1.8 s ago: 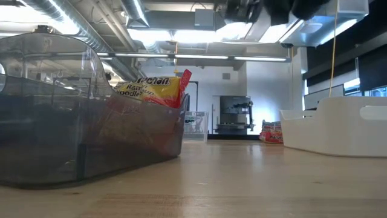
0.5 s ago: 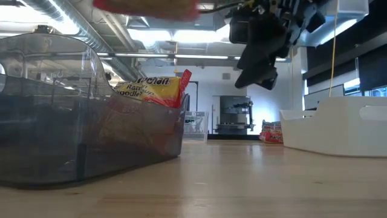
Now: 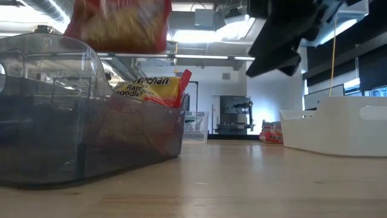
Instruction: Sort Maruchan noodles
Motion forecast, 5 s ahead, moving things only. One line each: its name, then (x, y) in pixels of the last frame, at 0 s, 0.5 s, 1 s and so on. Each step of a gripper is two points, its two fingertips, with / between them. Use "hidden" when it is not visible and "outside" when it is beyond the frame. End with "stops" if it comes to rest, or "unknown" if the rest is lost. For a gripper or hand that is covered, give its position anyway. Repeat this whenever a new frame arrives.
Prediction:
translucent gray plastic bin: (85, 118) (85, 118) (92, 116) (129, 116) (138, 116) stops
red beef ramen packet: (143, 112) (143, 112) (154, 113) hidden hidden hidden hidden hidden hidden hidden hidden
red beef ramen packet: (120, 17) (121, 58) (134, 94) (162, 109) (162, 110) (161, 111) (161, 112) (160, 115) (159, 118) stops
robot's left gripper: outside (105, 34)/(104, 32) (123, 62)/(122, 61) (146, 88)/(146, 87) (148, 88)/(151, 84) (132, 54)/(133, 45) (138, 17)/outside (159, 78)/(158, 67) (170, 91)/(174, 86) (153, 39)/(154, 26) (104, 74)/(109, 74)
robot's right gripper: (249, 52)/(248, 67) (258, 33)/(256, 51) (258, 61)/(256, 75) (261, 67)/(259, 80) (262, 69)/(260, 81) (258, 62)/(256, 76) (259, 65)/(257, 78) (259, 66)/(256, 78) (260, 66)/(257, 78) (263, 66)/(259, 78) (245, 81)/(242, 85)

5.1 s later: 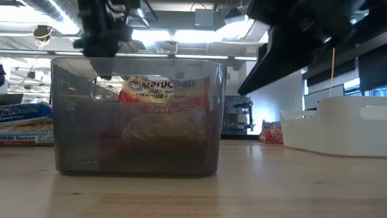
red beef ramen packet: hidden hidden hidden hidden hidden hidden hidden hidden (151, 63) (166, 39) (168, 32)
robot's left gripper: (105, 77)/(110, 77) (116, 95)/(120, 95) (107, 118)/(110, 118) (111, 118)/(113, 118) (111, 121)/(114, 121) (109, 127)/(109, 127) (128, 106)/(128, 105) (134, 72)/(134, 72) (150, 36)/(150, 36) (162, 12)/(162, 12) outside
robot's right gripper: (243, 87)/(240, 88) (253, 123)/(251, 121) (257, 133)/(257, 130) (253, 130)/(254, 128) (253, 129)/(254, 128) (253, 130)/(254, 128) (251, 128)/(252, 126) (247, 111)/(249, 110) (209, 47)/(214, 54) (188, 30)/(197, 49) (170, 18)/(180, 31)

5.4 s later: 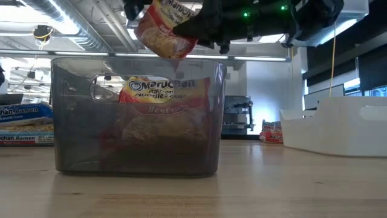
translucent gray plastic bin: (138, 117) (138, 117) (138, 117) (144, 117) (149, 117) stops
red beef ramen packet: (168, 29) (156, 13) (147, 7) (153, 49) (158, 91) (160, 113) stops
red beef ramen packet: (279, 136) (279, 136) (279, 136) (279, 136) (279, 136) (279, 136) (279, 136) (279, 136) (279, 136) (272, 136) (258, 137)
robot's left gripper: (163, 1)/outside (117, 15)/(116, 9) (100, 27)/(97, 18) (100, 22)/(97, 13) (102, 19)/(99, 9) (104, 18)/(101, 8) (107, 21)/(104, 12) (135, 29)/(133, 22) (143, 55)/(143, 50) (145, 53)/(145, 49) (143, 52)/(142, 47)
robot's right gripper: (173, 24)/(175, 27) outside/(171, 2) outside (171, 49)/(172, 56) (170, 82)/(173, 88) (167, 75)/(174, 84) (179, 41)/(183, 56) (257, 55)/(261, 57) (272, 116)/(276, 116) (271, 131)/(272, 131) (243, 126)/(243, 127)

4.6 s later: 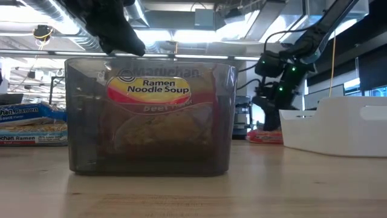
red beef ramen packet: (270, 136) (255, 137) (261, 140) (290, 146) (330, 154) (348, 157) (363, 163) (382, 169) (386, 170) stops
white plastic bin: (343, 128) (343, 128) (343, 128) (346, 128) (352, 129) (356, 130) stops
robot's left gripper: (145, 53)/(145, 49) (142, 51)/(142, 46) (135, 45)/(134, 39) (98, 23)/(91, 10) outside outside outside outside outside outside outside
robot's right gripper: (263, 129)/(264, 130) (238, 126)/(238, 126) (239, 128)/(239, 129) (272, 131)/(272, 132) (358, 131)/(355, 133) outside outside outside outside outside outside

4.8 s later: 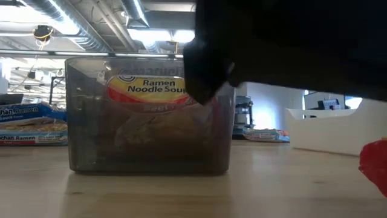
red beef ramen packet: (386, 170) (383, 175) (383, 169) (382, 121) hidden hidden hidden hidden hidden hidden (171, 3)

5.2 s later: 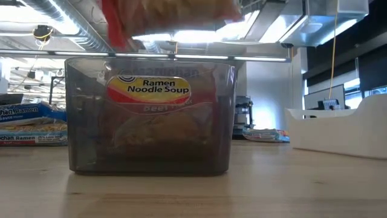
red beef ramen packet: (171, 3) (158, 52) (152, 84) (150, 106) (150, 110) stops
robot's left gripper: outside (147, 78)/(143, 72) (140, 119)/(133, 116) (147, 84)/(142, 76) (138, 37)/(134, 23) outside outside outside outside outside outside
robot's right gripper: outside outside outside outside outside outside/(377, 53) outside outside outside outside outside

